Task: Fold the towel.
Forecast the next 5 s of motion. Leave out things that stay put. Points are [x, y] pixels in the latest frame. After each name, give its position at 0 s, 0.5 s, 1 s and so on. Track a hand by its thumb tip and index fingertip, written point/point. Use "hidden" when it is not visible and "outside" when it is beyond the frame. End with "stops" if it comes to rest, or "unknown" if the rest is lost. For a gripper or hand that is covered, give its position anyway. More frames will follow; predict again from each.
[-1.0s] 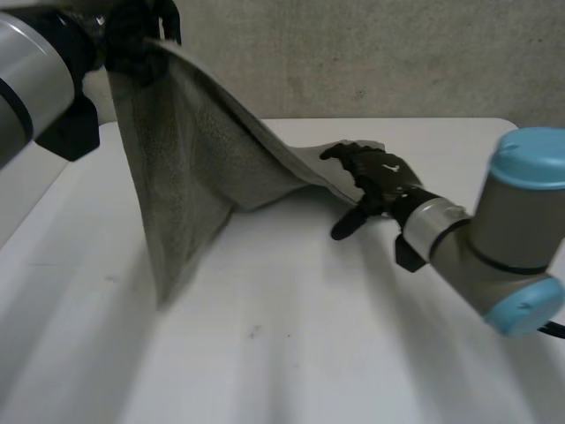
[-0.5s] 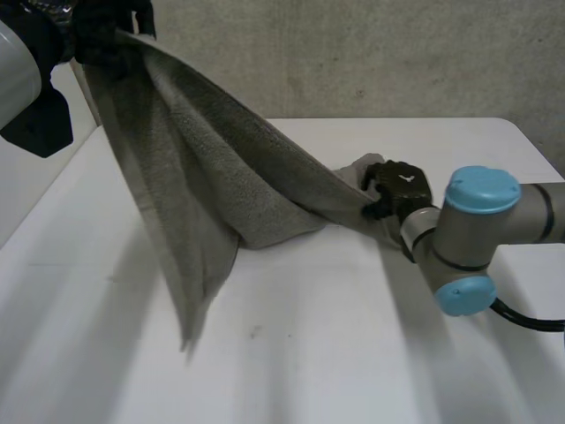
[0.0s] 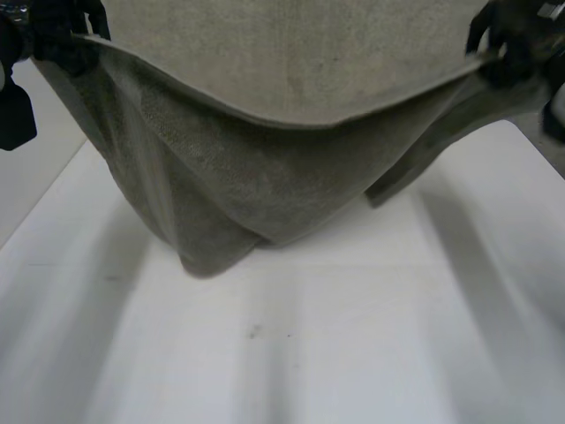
gray towel: [258, 156] [320, 217] [296, 135] [294, 175] [301, 246] [297, 238] [294, 233] [294, 233] [294, 233] [294, 234] [365, 246]
left robot hand: [90, 57]/[106, 41] [122, 163]/[136, 146] [129, 113]/[140, 91] [123, 189]/[133, 171] [118, 257]/[131, 242] [139, 217]/[151, 189] [154, 219]/[160, 170] [142, 227]/[146, 151] [139, 233]/[143, 147] [141, 237]/[145, 150] [139, 233]/[143, 145]
right robot hand: [484, 72]/[469, 52] [502, 172]/[481, 156] [475, 113]/[458, 90] [473, 186]/[456, 167] [476, 250]/[454, 233] [454, 197]/[428, 167] [442, 206]/[420, 165] [463, 243]/[440, 199] [469, 259]/[451, 226] [475, 250]/[463, 237] [563, 226]/[558, 209]

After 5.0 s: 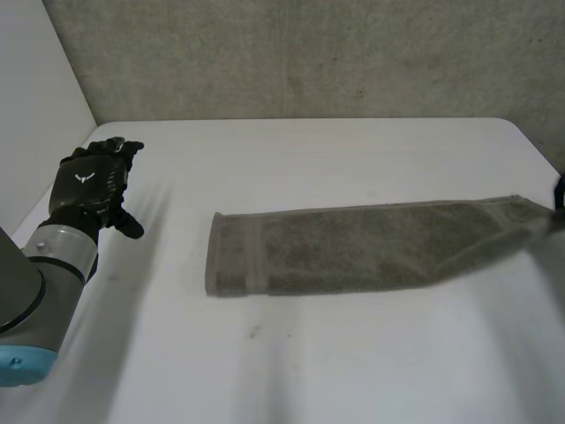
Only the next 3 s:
gray towel: [365, 246] [301, 248] [299, 253] [297, 257] [296, 261] [271, 271] [269, 275]
left robot hand: [139, 233]/[143, 145] [135, 232]/[139, 144] [144, 235]/[149, 146] [153, 238]/[160, 148] [162, 241]/[171, 149] [168, 210]/[173, 115] [249, 254]/[261, 170]
right robot hand: [563, 226]/[558, 209] [233, 260]/[219, 247] [287, 260]/[273, 244] [340, 261]/[328, 241] [394, 261]/[382, 238] [252, 285]/[234, 268] [316, 259]/[300, 193]

